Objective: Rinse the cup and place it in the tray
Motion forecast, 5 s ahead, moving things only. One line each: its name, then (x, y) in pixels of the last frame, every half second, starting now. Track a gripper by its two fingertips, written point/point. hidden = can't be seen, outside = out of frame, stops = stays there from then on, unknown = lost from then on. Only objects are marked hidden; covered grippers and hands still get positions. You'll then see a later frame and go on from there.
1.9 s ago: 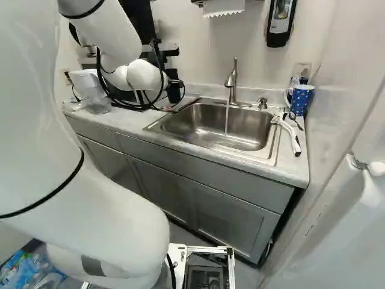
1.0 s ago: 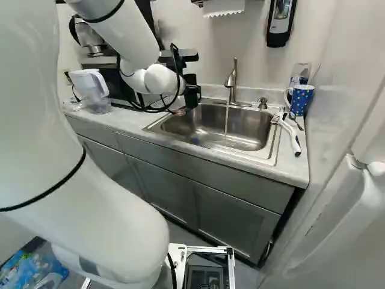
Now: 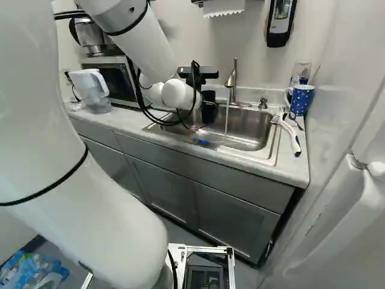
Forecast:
dark blue cup: (208, 107) (213, 108) (217, 108) (221, 108) (225, 108) (228, 107) stops
black robot gripper: (202, 104)/(216, 105) (206, 104)/(221, 106) (211, 105)/(225, 107) (215, 105)/(230, 107) (218, 105)/(233, 106) (222, 104)/(237, 106) stops

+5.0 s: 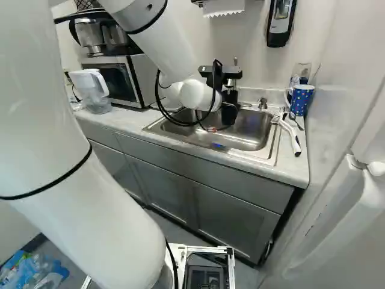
dark blue cup: (229, 107) (229, 107) (229, 107) (229, 107) (229, 107) (229, 107) (228, 107) (220, 108) (211, 108) (203, 105) (200, 98)
black robot gripper: (223, 104)/(238, 106) (223, 104)/(238, 106) (223, 104)/(238, 106) (223, 104)/(238, 106) (223, 104)/(238, 106) (222, 104)/(237, 106) (222, 104)/(237, 106) (213, 105)/(228, 107) (204, 105)/(219, 106) (196, 102)/(211, 104) (194, 95)/(209, 97)

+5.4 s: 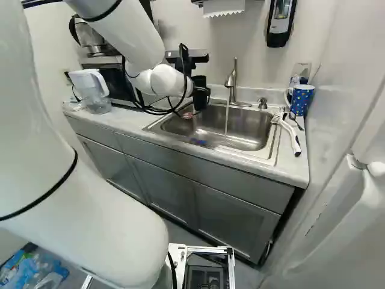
dark blue cup: (199, 93) (198, 89) (197, 85) (196, 80) (196, 77) (196, 77) (196, 77) (196, 76) stops
black robot gripper: (192, 90)/(208, 92) (191, 85)/(206, 87) (190, 81)/(205, 82) (190, 76)/(205, 76) (190, 73)/(205, 75) (190, 72)/(204, 77) (192, 70)/(203, 80) (193, 69)/(202, 82) (197, 67)/(200, 83) (199, 67)/(197, 83) (201, 67)/(195, 82)

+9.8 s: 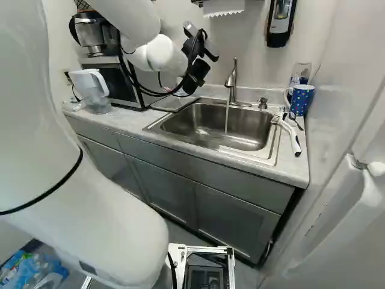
dark blue cup: (196, 76) (196, 77) (196, 77) (193, 77) (190, 77) (183, 76) (177, 78) (173, 81) (173, 84) (174, 88) (174, 93)
black robot gripper: (192, 70)/(203, 81) (191, 71)/(204, 79) (189, 73)/(205, 76) (187, 73)/(202, 75) (184, 73)/(199, 74) (178, 73)/(191, 73) (171, 75)/(184, 75) (168, 77)/(180, 78) (168, 80)/(180, 81) (169, 84)/(181, 86) (169, 89)/(182, 90)

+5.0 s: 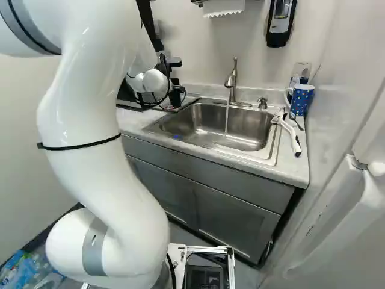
black robot gripper: (169, 89)/(182, 90) (164, 86)/(188, 90) (164, 81)/(187, 84) (163, 76)/(186, 78) (165, 70)/(190, 72) (167, 64)/(193, 65) (172, 61)/(198, 62) (180, 61)/(207, 62) (188, 61)/(217, 62) (193, 58)/(222, 59) (197, 54)/(227, 55)

